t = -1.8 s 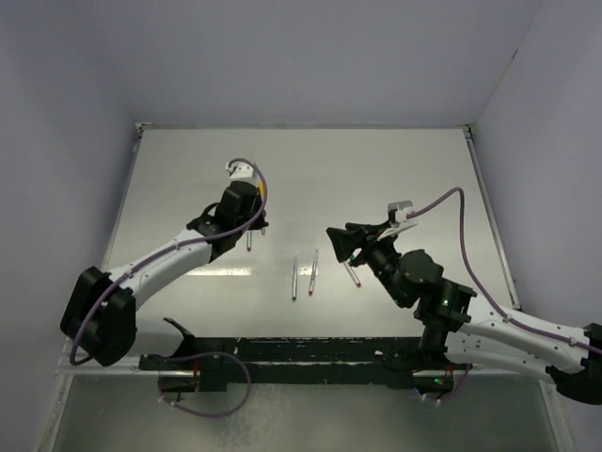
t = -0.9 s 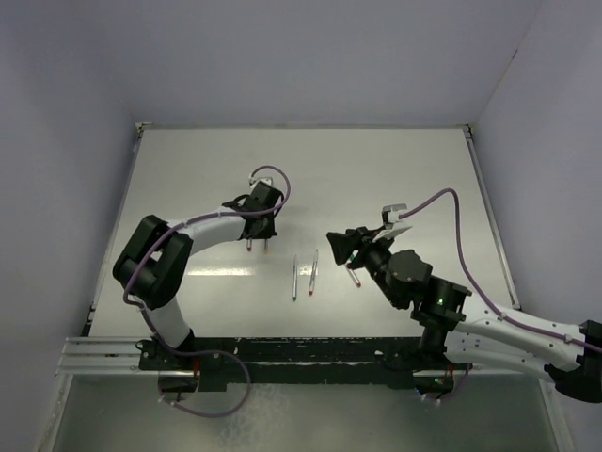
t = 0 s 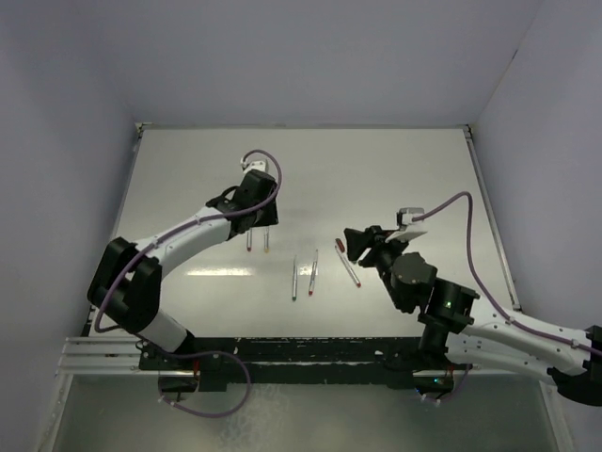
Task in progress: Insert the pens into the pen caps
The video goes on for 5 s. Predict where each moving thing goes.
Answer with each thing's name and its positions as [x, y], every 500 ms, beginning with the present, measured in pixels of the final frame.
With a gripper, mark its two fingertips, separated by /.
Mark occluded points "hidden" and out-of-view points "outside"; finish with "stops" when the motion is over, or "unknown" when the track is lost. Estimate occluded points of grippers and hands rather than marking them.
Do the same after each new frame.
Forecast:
white pen with green end: [294, 278] [294, 278] [294, 278] [293, 278] [290, 278] [283, 286] [281, 280] stops
robot's left gripper: [263, 218]/[276, 217] [291, 258]/[304, 261] [288, 273]/[301, 275] [284, 279]/[297, 282] [291, 281]/[291, 281] [283, 289]/[283, 289] [284, 277]/[284, 277] [281, 283]/[281, 283] stops
robot's right gripper: [347, 228]/[364, 228] [375, 228]/[392, 232] [364, 232]/[379, 234] [362, 232]/[377, 234] [360, 230]/[375, 233] [357, 244]/[372, 245] [352, 248]/[364, 248] [348, 253]/[359, 253] [346, 253]/[357, 252] [346, 252]/[355, 252] [350, 253]/[352, 254]

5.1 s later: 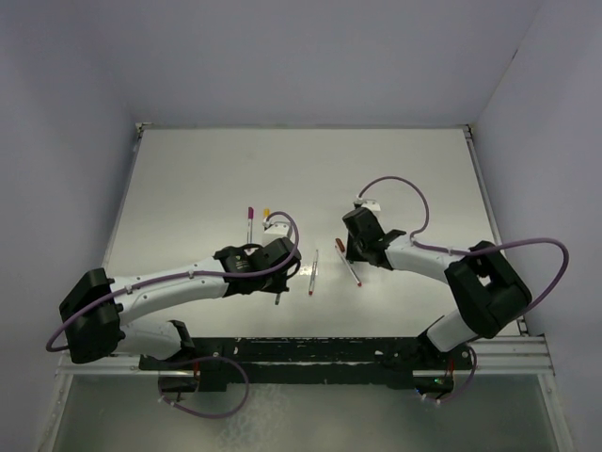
white pen with green end: [281, 282] [285, 280] [300, 270] [322, 257] [327, 245] [327, 243] [327, 244] [327, 244] [327, 242] [327, 239] [324, 236]
green pen cap: hidden hidden hidden [346, 207] [340, 203] [338, 204] [337, 206] [336, 208] [334, 211] stops
robot's left gripper: [282, 283]/[282, 283] [284, 283]/[284, 283] [301, 273]/[301, 273] [324, 262]/[324, 262] [327, 249]/[327, 249] [327, 247]/[327, 247] [327, 247]/[327, 247] [328, 247]/[328, 247] [327, 245]/[327, 245] [328, 240]/[328, 240] [325, 235]/[325, 235]
robot's right gripper: [351, 254]/[351, 254] [360, 252]/[360, 252] [361, 213]/[361, 213] [345, 200]/[345, 200] [341, 197]/[341, 197] [340, 198]/[340, 198] [339, 200]/[339, 200] [338, 202]/[338, 202] [336, 205]/[336, 205] [333, 210]/[333, 210] [329, 212]/[329, 212]

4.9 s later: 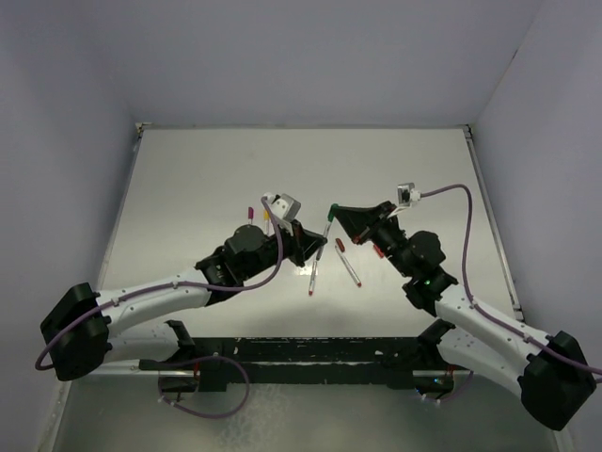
white pen with green end: [325, 236] [320, 234] [310, 226] [295, 218] [288, 222] [280, 226] stops
green pen cap: [332, 213] [324, 213] [310, 204] [296, 194] [294, 198] hidden hidden hidden hidden [277, 212] [277, 212]
robot's left gripper: [325, 235]/[325, 235] [322, 233]/[322, 233] [314, 229]/[314, 229] [294, 225]/[294, 225] [283, 218]/[283, 218] [281, 228]/[283, 228] [275, 231]/[286, 231] [278, 219]/[290, 218] [298, 247]/[311, 249] [300, 260]/[314, 264] [300, 267]/[314, 271]
robot's right gripper: [332, 211]/[332, 211] [322, 211]/[322, 211] [316, 206]/[316, 206] [332, 202]/[339, 201] [348, 215]/[354, 215] [351, 225]/[357, 224] [354, 228]/[362, 228] [359, 226]/[369, 227] [380, 223]/[390, 225] [383, 228]/[392, 230] [384, 228]/[392, 230]

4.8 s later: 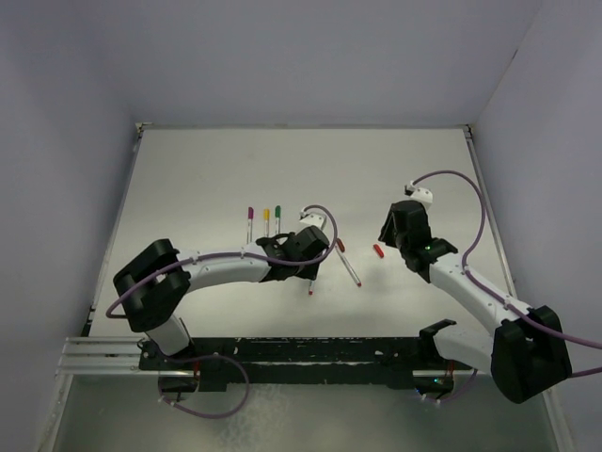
white pen with red end: [313, 272] [312, 272] [311, 272] [310, 271] [305, 271] [304, 275] [304, 276] stops
robot's left gripper: [301, 265]/[314, 269] [301, 268]/[314, 273] [300, 271]/[313, 275] [302, 270]/[311, 273] [305, 273]/[305, 273] [304, 277]/[304, 277] [304, 279]/[304, 279] stops
robot's right gripper: [384, 228]/[392, 230] [383, 228]/[391, 230] [383, 233]/[390, 235] [381, 236]/[387, 238] [378, 240]/[384, 241] [377, 244]/[384, 245] [375, 243]/[383, 245] [374, 244]/[381, 245] [376, 250]/[385, 252] [379, 250]/[380, 250] [376, 249]/[376, 249]

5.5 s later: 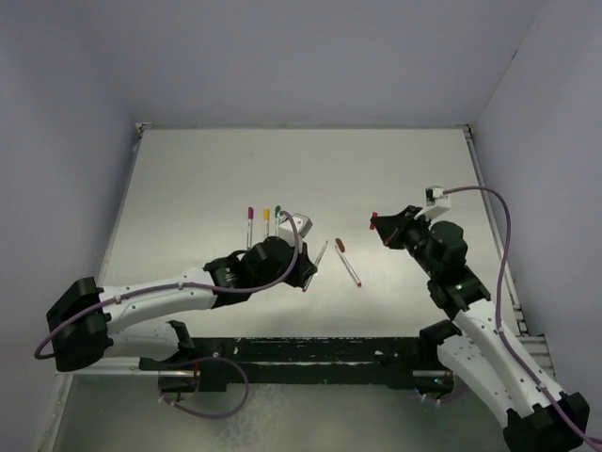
white pen with red end: [316, 266] [337, 257] [338, 251] [339, 246] [339, 242] [336, 243] stops
bright red pen cap: [373, 220] [360, 209] [358, 208] [356, 206] [354, 205] [354, 204] [353, 203] [350, 204] [349, 205] [349, 205] [345, 208]
robot's left gripper: [316, 268]/[316, 268] [336, 260]/[336, 260] [336, 249]/[336, 249] [339, 244]/[339, 244] [340, 243]/[340, 243] [334, 244]/[334, 244] stops
robot's right gripper: [374, 218]/[374, 218] [362, 206]/[362, 206] [358, 200]/[358, 200] [357, 202]/[357, 202] [355, 202]/[355, 202] [355, 202]/[355, 202] [354, 200]/[354, 200] [352, 201]/[352, 201] [351, 202]/[351, 202] [350, 202]/[350, 202] [346, 206]/[346, 206]

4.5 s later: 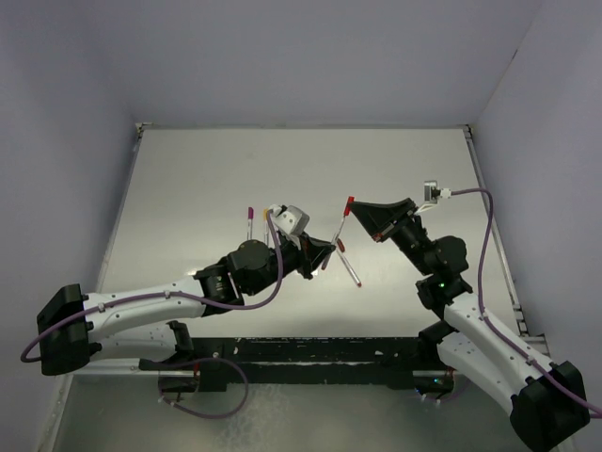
white pen with red end: [335, 242] [334, 244] [330, 242] [329, 242] [321, 239] [315, 238] [310, 237] [303, 241] [298, 233] stops
bright red pen cap: [349, 205] [344, 208] [341, 217] [339, 218] [330, 216] [322, 215] [314, 214] [307, 219] hidden hidden hidden
robot's left gripper: [334, 245]/[334, 245] [335, 246]/[335, 246] [332, 242]/[332, 242] [330, 241]/[330, 241] [322, 237]/[322, 237] [311, 235]/[311, 235] [310, 236]/[310, 236] [304, 243]/[304, 243] [298, 230]/[300, 230] [290, 235]/[303, 234] [293, 228]/[309, 228]
robot's right gripper: [350, 202]/[350, 202] [346, 206]/[346, 206] [343, 214]/[343, 214] [340, 217]/[340, 217] [329, 218]/[329, 218] [317, 218]/[317, 218] [316, 217]/[322, 217] [350, 208]/[358, 209] [355, 222]/[364, 223] [353, 231]/[362, 231] [353, 244]/[359, 244]

